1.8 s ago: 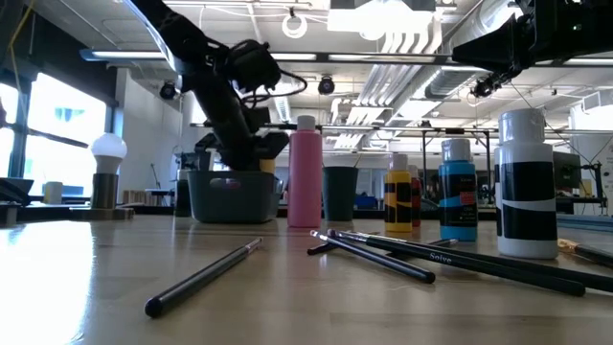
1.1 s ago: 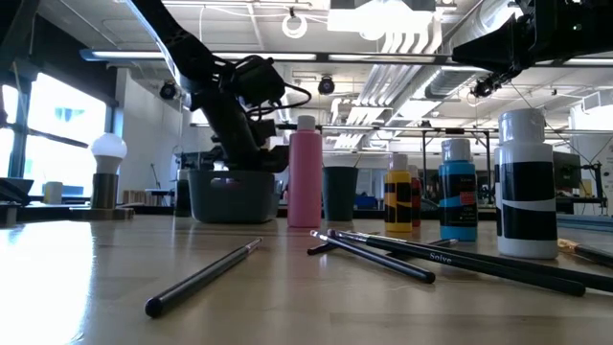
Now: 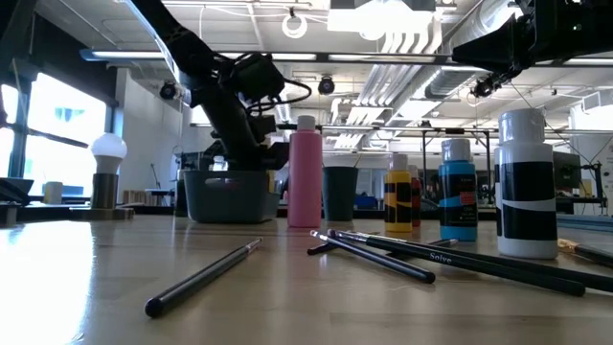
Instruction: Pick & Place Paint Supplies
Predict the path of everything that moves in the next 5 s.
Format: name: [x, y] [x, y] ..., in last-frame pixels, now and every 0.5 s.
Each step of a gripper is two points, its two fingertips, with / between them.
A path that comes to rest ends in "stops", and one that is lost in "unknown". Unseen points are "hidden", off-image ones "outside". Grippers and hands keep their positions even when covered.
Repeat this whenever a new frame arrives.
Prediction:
robot's left gripper: [265, 187]/[265, 187] [242, 152]/[242, 152] [183, 135]/[183, 135] [173, 168]/[173, 168] [188, 174]/[188, 174] [188, 176]/[188, 176] [193, 144]/[193, 144] [237, 137]/[237, 137] [239, 151]/[239, 151] [264, 111]/[264, 111] [264, 115]/[263, 114]

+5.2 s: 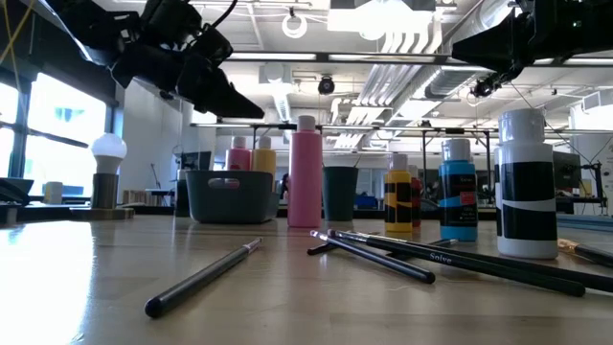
robot's left gripper: [265, 116]/[263, 113] [266, 116]/[261, 105] [279, 118]/[276, 108] [302, 126]/[302, 115] [316, 132]/[316, 121] [324, 136]/[324, 125] [324, 136]/[324, 125] [325, 133]/[325, 123] [324, 133]/[324, 127] stops

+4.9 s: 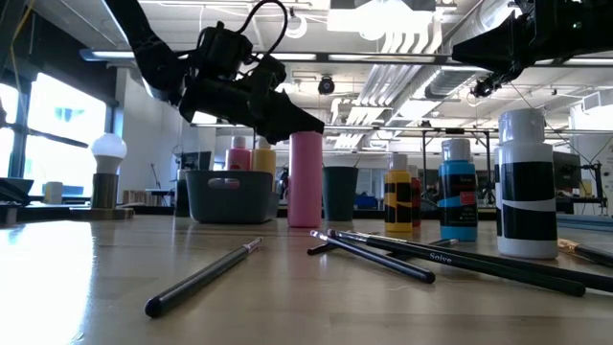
robot's left gripper: [324, 135]/[324, 130] [320, 126]/[321, 121] [306, 81]/[306, 78] [294, 89]/[295, 88] [288, 105]/[287, 103] [286, 115]/[284, 105] [298, 132]/[299, 118] [308, 132]/[309, 120] stops

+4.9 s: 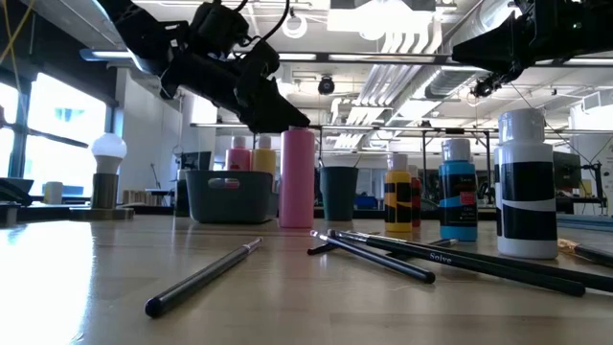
light pink paint bottle: [297, 172] [297, 172] [297, 172] [296, 172] [291, 147] [278, 114] [255, 117] [243, 152] [230, 170] [220, 175] [218, 176]
robot's left gripper: [308, 131]/[310, 125] [308, 130]/[310, 126] [308, 131]/[310, 126] [309, 130]/[310, 126] [313, 103]/[315, 98] [287, 66]/[290, 64] [265, 86]/[269, 85] [250, 116]/[256, 115] [236, 132]/[243, 132] [226, 135]/[234, 135] [224, 141]/[233, 141]

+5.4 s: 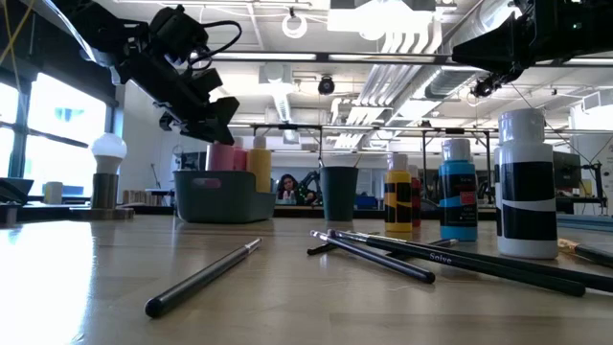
robot's left gripper: [223, 145]/[233, 145] [223, 144]/[233, 145] [222, 143]/[231, 144] [222, 144]/[232, 145] [217, 144]/[236, 146] [209, 141]/[233, 145] [223, 135]/[245, 137] [225, 109]/[245, 110] [209, 108]/[222, 97] [202, 117]/[203, 116] [185, 153]/[186, 153]

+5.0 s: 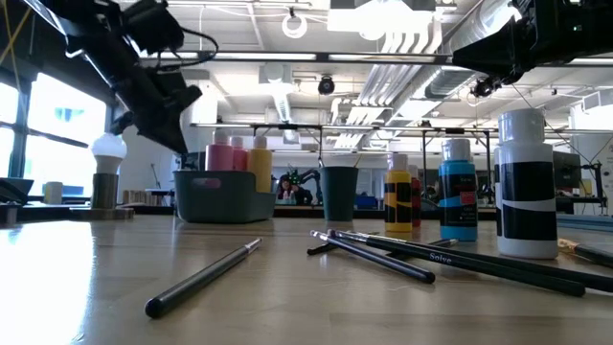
robot's left gripper: [185, 153]/[186, 153] [180, 172]/[180, 172] [182, 179]/[182, 179] [185, 180]/[185, 180] [186, 181]/[186, 181] [185, 180]/[185, 180] [213, 137]/[213, 137] [219, 121]/[219, 121] [205, 133]/[205, 133] [173, 129]/[173, 129] [184, 63]/[184, 63]
robot's right gripper: [454, 57]/[452, 62] [454, 57]/[452, 63] [454, 57]/[452, 63] [454, 57]/[452, 63] [454, 57]/[452, 63] [454, 57]/[452, 63] [454, 57]/[452, 63] [454, 58]/[452, 63] [454, 58]/[453, 64] [451, 64]/[450, 72] [445, 79]/[444, 86]

